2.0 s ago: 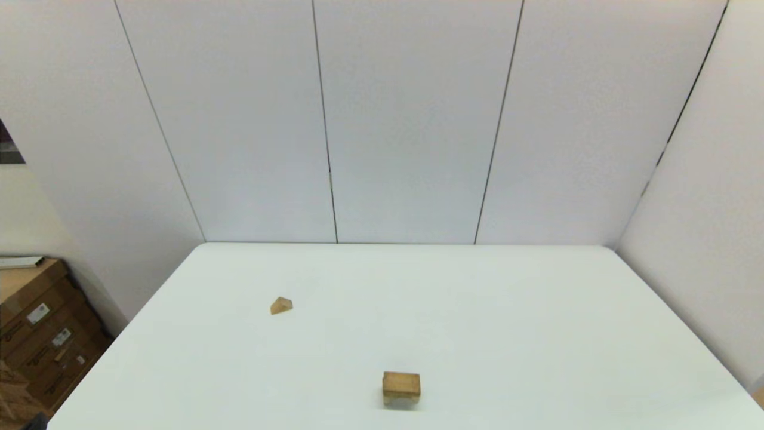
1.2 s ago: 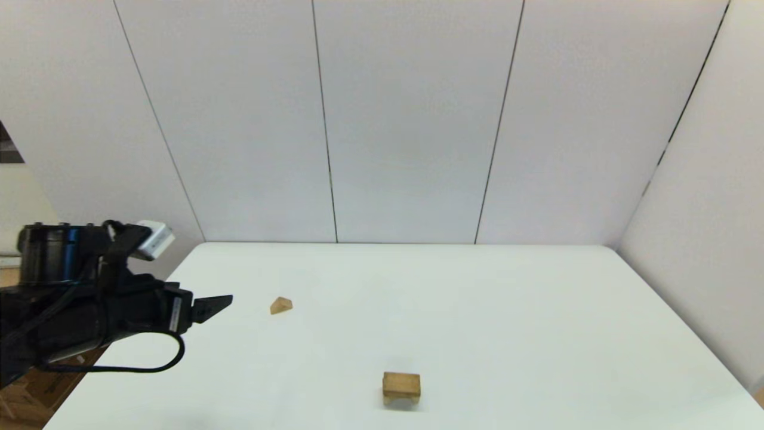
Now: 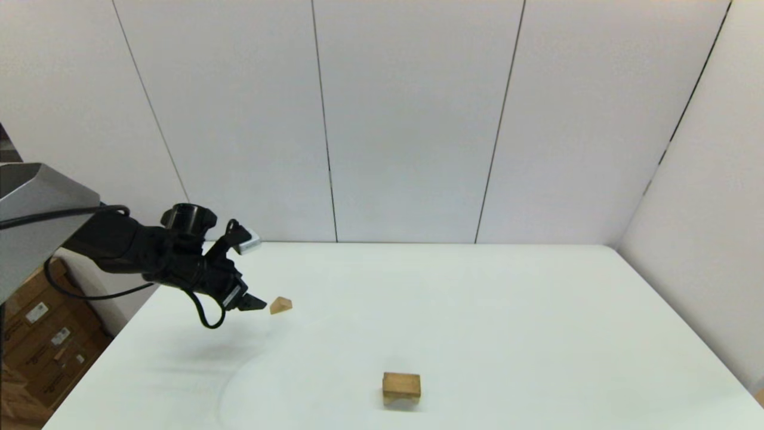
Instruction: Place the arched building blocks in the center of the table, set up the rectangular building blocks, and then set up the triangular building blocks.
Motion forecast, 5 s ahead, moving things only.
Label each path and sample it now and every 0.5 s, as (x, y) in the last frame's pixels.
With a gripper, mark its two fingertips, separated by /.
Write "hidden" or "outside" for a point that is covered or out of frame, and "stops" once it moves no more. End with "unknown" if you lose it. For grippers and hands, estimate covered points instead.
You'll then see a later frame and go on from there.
triangular wooden block: (281, 306) (281, 306) (281, 306) (281, 306) (281, 306) (281, 306) (281, 306) (280, 306) (278, 303) (295, 282) (327, 297)
robot's left gripper: (238, 278)/(263, 305) (255, 281)/(275, 309) (270, 290)/(288, 317) (271, 290)/(290, 315) (272, 292)/(290, 317) (269, 293)/(287, 317) (270, 290)/(288, 314) (274, 294)/(286, 311) (278, 299)/(282, 304) (287, 282)/(291, 287) (364, 281)/(368, 290)

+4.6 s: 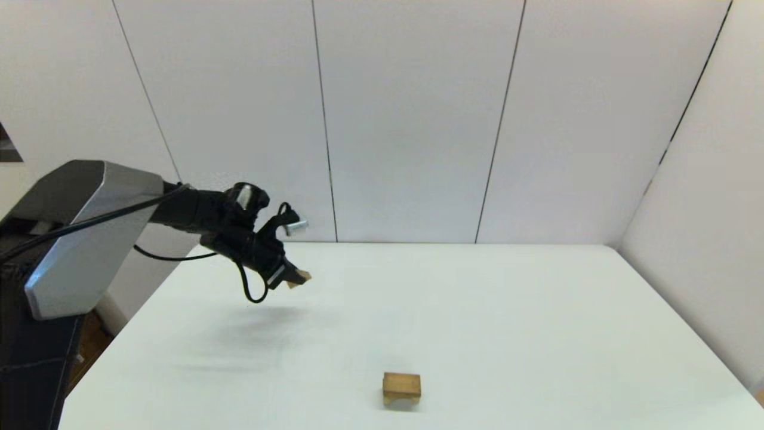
triangular wooden block: (298, 278) (335, 302) (371, 326) (405, 349) (408, 371) (408, 380) stops
robot's left gripper: (295, 277)/(299, 282) (382, 291)/(385, 300) (401, 322)/(404, 333) (404, 342)/(405, 354) (407, 367)/(409, 380) (408, 373)/(410, 385) (402, 376)/(404, 389) (404, 372)/(405, 384) (404, 371)/(406, 383) (401, 363)/(405, 389) (398, 342)/(405, 386)

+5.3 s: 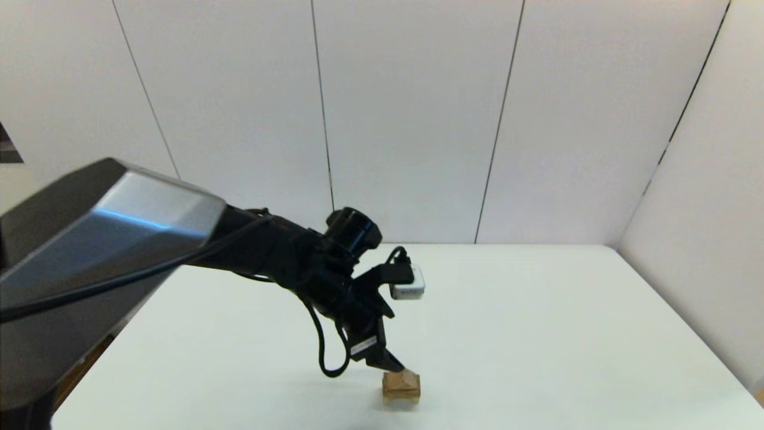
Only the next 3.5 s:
robot's left gripper: (387, 312)/(398, 360) (302, 233)/(329, 292) (67, 257)/(117, 326) outside outside outside stops

